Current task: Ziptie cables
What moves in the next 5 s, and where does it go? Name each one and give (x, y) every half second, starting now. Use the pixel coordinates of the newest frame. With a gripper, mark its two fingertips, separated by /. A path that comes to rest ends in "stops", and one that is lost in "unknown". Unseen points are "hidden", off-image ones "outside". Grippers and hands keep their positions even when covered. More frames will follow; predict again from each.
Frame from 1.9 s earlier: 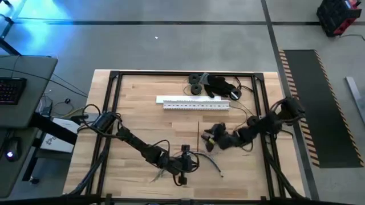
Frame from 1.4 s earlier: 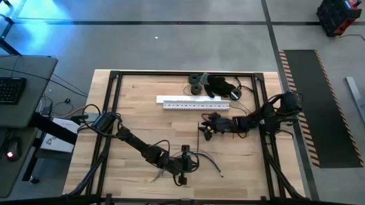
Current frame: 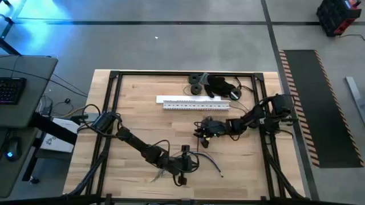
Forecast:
black zip tie: (198, 143) (200, 145) (200, 145) (200, 145) (200, 145) (201, 148) (202, 152) (203, 153) stops
left gripper: (198, 166)/(198, 163) (198, 166)/(198, 163) (198, 166)/(198, 163) (198, 166)/(198, 163) (198, 166)/(198, 163) (198, 166)/(198, 163) (201, 164)/(201, 162) (205, 163)/(205, 160) stops
right gripper: (193, 134)/(195, 130) (196, 137)/(196, 133) (195, 136)/(196, 131) (194, 136)/(196, 129) (195, 137)/(196, 130) (198, 140)/(199, 136) (200, 142)/(201, 140) (201, 144)/(202, 142) stops

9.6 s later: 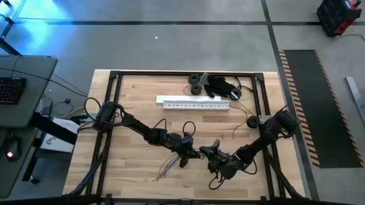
left gripper: (201, 158)/(201, 156) (200, 158)/(200, 156) (201, 157)/(201, 155) (201, 157)/(201, 155) (201, 158)/(201, 156) (202, 155)/(202, 153) (203, 154)/(203, 151) (201, 155)/(200, 150) (197, 159)/(195, 150) (200, 158)/(198, 149) (206, 155)/(202, 148)
right gripper: (199, 150)/(200, 147) (197, 152)/(197, 150) (201, 157)/(202, 152) (204, 160)/(206, 153) (204, 158)/(205, 151) (205, 151)/(208, 145) (208, 153)/(210, 149) (211, 154)/(213, 151) (214, 155)/(215, 153) stops

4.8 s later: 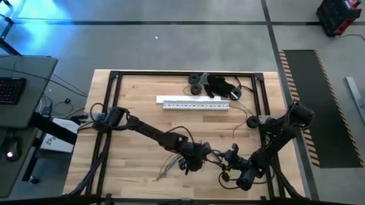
right gripper: (217, 155)/(218, 154) (216, 155)/(217, 153) (212, 157)/(214, 155) (206, 161)/(208, 157) (206, 158)/(210, 153) (203, 154)/(205, 152) (204, 155)/(206, 153) (207, 166)/(208, 164) (203, 165)/(208, 160) (201, 161)/(207, 155) (202, 157)/(206, 153)

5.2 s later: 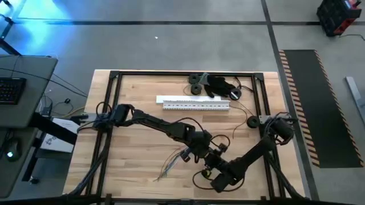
right gripper: (202, 154)/(205, 152) (209, 165)/(211, 163) (215, 174)/(216, 173) (207, 163)/(209, 161) (203, 155)/(204, 153) (209, 164)/(210, 162) (210, 168)/(213, 164) (203, 159)/(206, 156) (201, 155)/(203, 154) (205, 160)/(206, 158) (213, 167)/(214, 165)

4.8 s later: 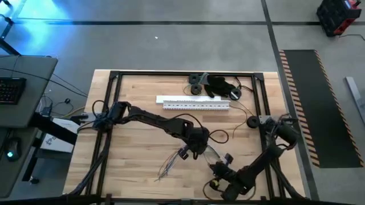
right gripper: (209, 166)/(210, 165) (212, 166)/(215, 162) (204, 162)/(210, 155) (201, 157)/(206, 152) (202, 157)/(204, 154) (202, 157)/(205, 154) (201, 157)/(205, 153) (201, 157)/(206, 151) (202, 157)/(204, 155) (206, 162)/(208, 160) (210, 167)/(212, 165)

